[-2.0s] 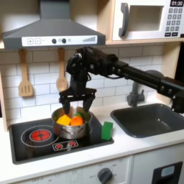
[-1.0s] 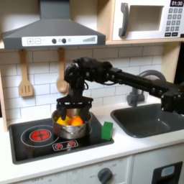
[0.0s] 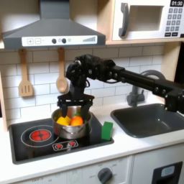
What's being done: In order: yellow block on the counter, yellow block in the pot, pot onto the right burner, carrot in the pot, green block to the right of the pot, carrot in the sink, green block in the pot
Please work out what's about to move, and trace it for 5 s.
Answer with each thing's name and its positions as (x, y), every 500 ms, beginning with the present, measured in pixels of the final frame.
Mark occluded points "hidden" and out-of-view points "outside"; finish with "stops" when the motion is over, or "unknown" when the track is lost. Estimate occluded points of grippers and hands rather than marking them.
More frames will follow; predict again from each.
orange toy carrot: (77, 120) (77, 120) (77, 120) (77, 120) (77, 120) (77, 121) (77, 121) (79, 116) (81, 111) (84, 105) (87, 95)
gripper: (74, 112) (77, 112) (77, 111) (75, 113) (76, 115) (77, 118) (78, 120) (79, 121) (82, 113) (84, 97) (89, 88)

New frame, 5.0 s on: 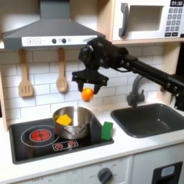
orange toy carrot: (87, 95) (104, 92) (122, 98) (131, 106) (137, 113) (138, 119) (138, 126) (138, 131) (139, 131) (140, 131) (140, 131)
gripper: (89, 88) (104, 86) (122, 91) (133, 97) (138, 107) (136, 109) (123, 104) (115, 103) (112, 109) (113, 114) (109, 123)

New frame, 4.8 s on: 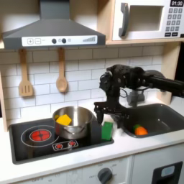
green block: (107, 131) (107, 131) (108, 132) (108, 132) (109, 132) (111, 130) (115, 129) (120, 128) (122, 130) (121, 130) (120, 130)
gripper: (110, 121) (108, 124) (110, 127) (110, 125) (110, 126) (112, 124) (117, 122) (121, 122) (125, 125) (124, 125) (123, 125)

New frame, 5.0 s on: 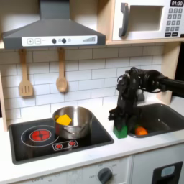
green block: (120, 130) (120, 129) (119, 128) (117, 127) (117, 127) (118, 127) (117, 123) (116, 120) (108, 113) (96, 108) (84, 108)
gripper: (123, 125) (122, 122) (119, 122) (118, 125) (119, 125) (118, 124) (119, 123) (116, 117) (109, 110) (96, 104) (85, 103)

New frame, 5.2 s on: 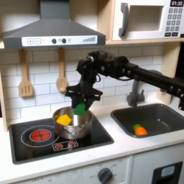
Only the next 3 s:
green block: (80, 108) (78, 122) (77, 125) (78, 125) stops
gripper: (80, 104) (76, 106) (77, 112) (80, 115) (85, 118) (92, 117) (97, 109)

